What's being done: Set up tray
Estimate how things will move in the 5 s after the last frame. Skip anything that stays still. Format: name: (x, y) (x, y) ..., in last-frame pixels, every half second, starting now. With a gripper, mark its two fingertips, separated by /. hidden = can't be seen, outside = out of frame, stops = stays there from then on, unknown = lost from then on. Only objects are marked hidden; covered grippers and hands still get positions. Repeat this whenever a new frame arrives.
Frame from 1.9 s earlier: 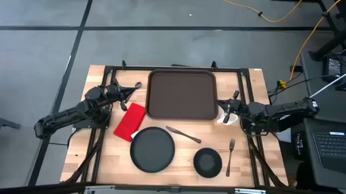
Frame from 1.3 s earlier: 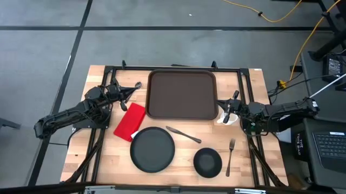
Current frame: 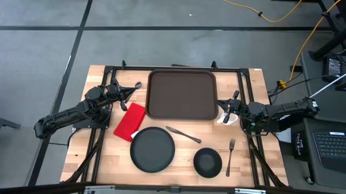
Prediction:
robot's left gripper: (136, 89)/(136, 89) (136, 89)/(136, 89) (136, 89)/(136, 89) (136, 89)/(136, 89) (136, 89)/(136, 89) (136, 89)/(136, 89) (136, 90)/(136, 90) (137, 98)/(137, 98) (137, 98)/(137, 98) (137, 98)/(137, 98) (137, 95)/(137, 95)
robot's right gripper: (215, 101)/(216, 100) (215, 101)/(216, 100) (215, 101)/(216, 100) (215, 101)/(216, 100) (215, 101)/(216, 100) (215, 101)/(216, 100) (218, 97)/(218, 97) (218, 97)/(218, 97) (222, 98)/(222, 98) (225, 105)/(226, 105) (234, 111)/(234, 111)

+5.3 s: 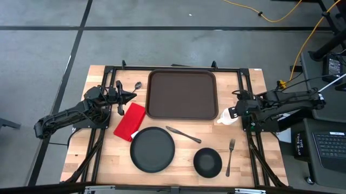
white mug: (228, 117) (228, 117) (228, 117) (228, 117) (228, 117) (228, 117) (228, 117) (227, 117) (226, 116) (225, 111) (218, 103)
robot's right gripper: (234, 111)/(234, 111) (233, 113)/(233, 113) (235, 112)/(235, 112) (235, 110)/(236, 110) (235, 110)/(236, 109) (233, 110)/(237, 109) (233, 111)/(236, 110) (234, 113)/(237, 111) (236, 113)/(236, 113) (236, 109)/(237, 109) (227, 101)/(227, 101)

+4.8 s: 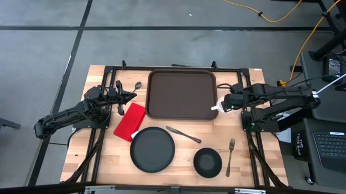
white mug: (222, 105) (211, 101) (201, 94) (192, 85) (186, 79) (184, 78) stops
robot's left gripper: (137, 95)/(137, 95) (137, 94)/(137, 96) (140, 91)/(141, 97) (151, 86)/(153, 93) (165, 83)/(167, 90) (175, 82)/(177, 88) stops
robot's right gripper: (233, 101)/(233, 101) (219, 98)/(220, 97) (205, 91)/(205, 91) (199, 80)/(199, 80) (194, 75)/(194, 75) stops

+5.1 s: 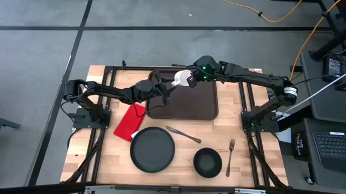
white mug: (182, 78) (182, 79) (182, 79) (182, 78) (182, 78) (183, 78) (181, 78) (177, 73) (172, 70) (164, 70) (161, 71)
robot's left gripper: (175, 80)/(177, 86) (176, 81)/(177, 85) (175, 82)/(176, 85) (176, 82)/(176, 84) (176, 82)/(176, 84) (175, 82)/(176, 84) (172, 80)/(172, 82) (169, 75)/(169, 77) (165, 71)/(165, 73) (157, 71)/(157, 72) (153, 72)/(153, 74)
robot's right gripper: (191, 74)/(192, 74) (190, 75)/(191, 74) (190, 75)/(191, 74) (190, 75)/(191, 74) (190, 75)/(191, 74) (190, 70)/(191, 69) (194, 75)/(195, 75) (202, 85)/(203, 84) (205, 92)/(205, 92) (205, 93)/(205, 93) (204, 90)/(205, 90)

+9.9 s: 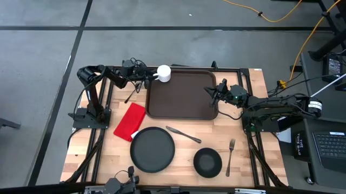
robot's left gripper: (157, 75)/(158, 77) (157, 71)/(158, 75) (153, 65)/(154, 70) (154, 78)/(154, 81) (159, 98)/(159, 98) (159, 111)/(159, 111) (150, 126)/(150, 126) (135, 127)/(135, 127) (135, 126)/(136, 128) (134, 131)/(136, 134) (134, 134)/(136, 137)
robot's right gripper: (204, 88)/(204, 88) (204, 88)/(204, 88) (204, 88)/(204, 88) (204, 88)/(204, 87) (203, 92)/(203, 92) (197, 101)/(197, 101) (197, 110)/(197, 109) stops

